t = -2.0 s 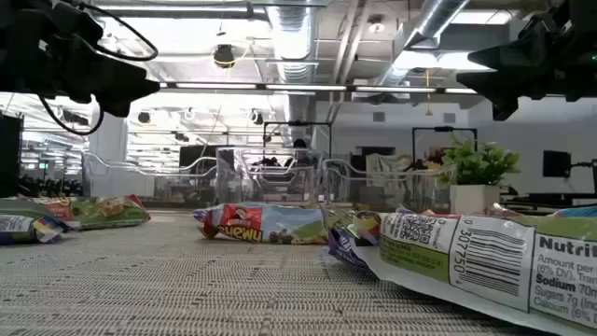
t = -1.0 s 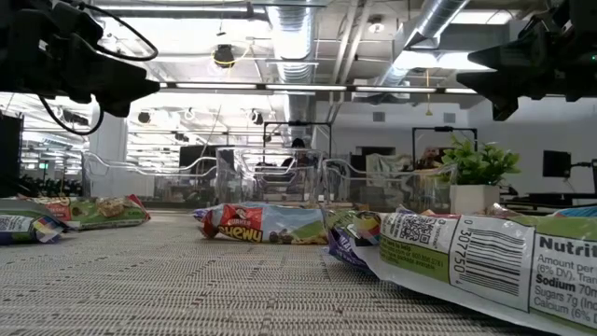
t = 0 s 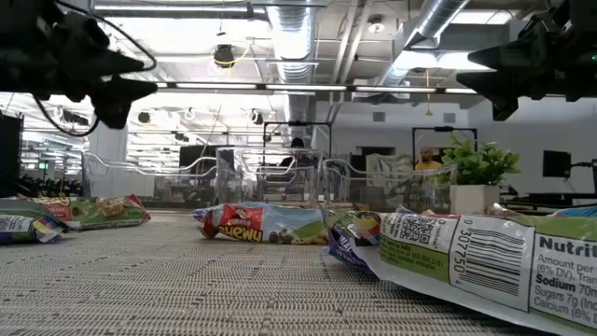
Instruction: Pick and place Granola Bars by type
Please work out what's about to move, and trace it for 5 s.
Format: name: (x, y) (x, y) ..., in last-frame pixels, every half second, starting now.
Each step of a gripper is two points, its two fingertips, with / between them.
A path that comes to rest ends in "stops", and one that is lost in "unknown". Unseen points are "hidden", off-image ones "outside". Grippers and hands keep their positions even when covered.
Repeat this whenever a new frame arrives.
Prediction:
green Chewy granola bar: (86, 213) (86, 213) (86, 213) (86, 213) (86, 213) (86, 213) (87, 213) (95, 206) (118, 179) hidden hidden
robot's left gripper: (156, 89)/(143, 69) (160, 99)/(160, 72) (160, 109)/(171, 89) (146, 106)/(156, 91) (110, 117)/(120, 106) (89, 174)/(105, 170) (79, 220)/(93, 225) (83, 223)/(88, 225) (174, 154)/(176, 152) outside outside

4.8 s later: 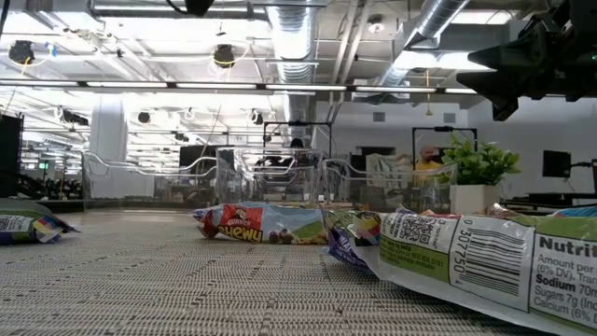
green Chewy granola bar: hidden (258, 39) (261, 61) (270, 109) (281, 170) (288, 201) stops
robot's left gripper: outside (265, 38)/(267, 35) (252, 59)/(254, 57) (286, 115)/(287, 113) (282, 151)/(288, 149) (289, 133)/(298, 127) (290, 54)/(297, 43) (275, 62)/(275, 53) (219, 59)/(206, 44) (200, 115)/(211, 102) (225, 189)/(251, 178)

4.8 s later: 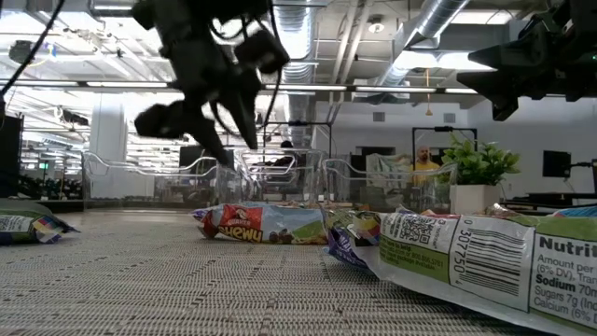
blue and purple granola bar: (244, 215) (244, 215) (244, 215) (244, 215) (244, 215) (244, 215) (250, 215) (258, 214) (264, 214) (267, 208) (282, 167)
green, blue and purple granola bar: (17, 222) (17, 222) (17, 222) (17, 222) (17, 222) (17, 222) (21, 222) (26, 221) stops
red and light blue Chewy granola bar: (278, 225) (278, 225) (278, 225) (278, 225) (278, 225) (278, 225) (282, 225) (287, 224) stops
robot's left gripper: (229, 167)/(253, 153) (216, 198)/(242, 189) (274, 144)/(292, 127) (272, 114)/(249, 122) (230, 167)/(201, 175) (238, 198)/(212, 211) (225, 206)/(197, 217) (231, 203)/(203, 215) (262, 213)/(237, 228) (249, 220)/(244, 222) (279, 167)/(275, 171)

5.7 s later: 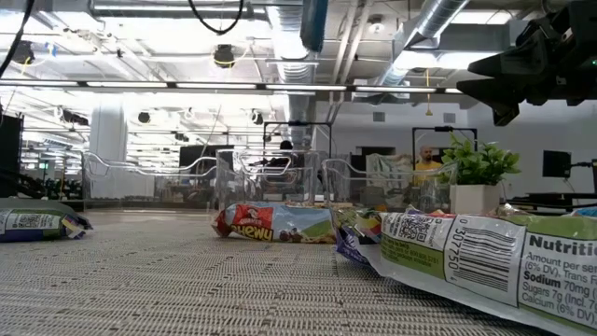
blue and purple granola bar: (314, 11) (316, 17) (340, 75) (354, 113) (366, 170) (369, 202) stops
robot's left gripper: outside outside (341, 54)/(342, 53) (364, 92)/(366, 92) (364, 118)/(368, 119) (363, 110)/(370, 109) (362, 81)/(367, 77) (289, 74)/(292, 66) (160, 86)/(156, 72) (125, 85)/(119, 70) (62, 128)/(53, 111)

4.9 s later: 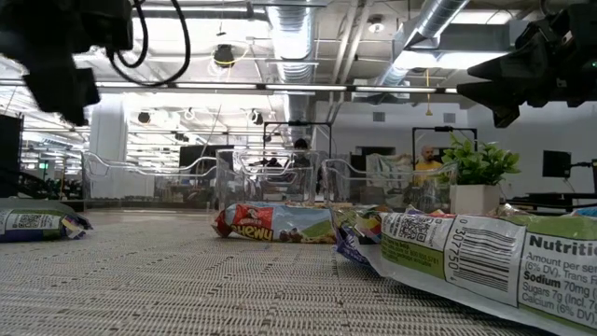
green, blue and purple granola bar: (30, 220) (30, 220) (30, 220) (30, 220) (30, 220) (30, 220) (41, 192) (60, 144) (95, 97) (198, 49) (300, 2)
red and light blue Chewy granola bar: (291, 224) (291, 224) (291, 224) (291, 224) (291, 224) (291, 224) (298, 224) (311, 225) (321, 226) stops
green and white granola bar with barcode: (479, 261) (479, 261) (479, 261) (479, 261) (479, 261) (479, 261) (494, 261) (520, 259) (541, 259) stops
robot's left gripper: (81, 122)/(73, 106) (14, 144)/(1, 128) (28, 126)/(15, 115) (5, 166)/outside outside (3, 240)/outside outside (26, 210)/(19, 206) (171, 99)/(176, 84) outside (308, 9)/outside

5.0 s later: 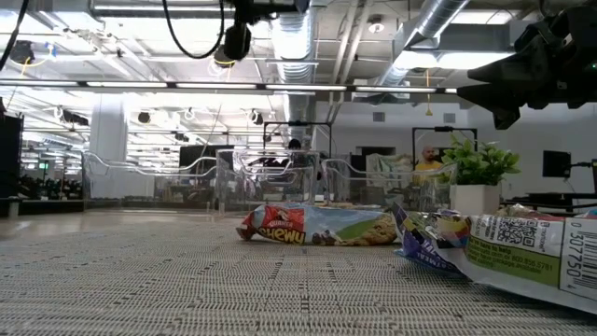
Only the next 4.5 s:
green, blue and purple granola bar: (300, 2) (313, 63) (348, 94) (347, 118) (351, 128) (357, 153) (360, 198) stops
robot's left gripper: (308, 9)/outside (312, 65)/(314, 56) (354, 91)/(357, 83) (350, 116)/(354, 115) (349, 118)/(352, 117) (348, 119)/(354, 117) (351, 120)/(360, 116) (388, 96)/(392, 82) (407, 82)/(407, 65) (367, 123)/(362, 118)

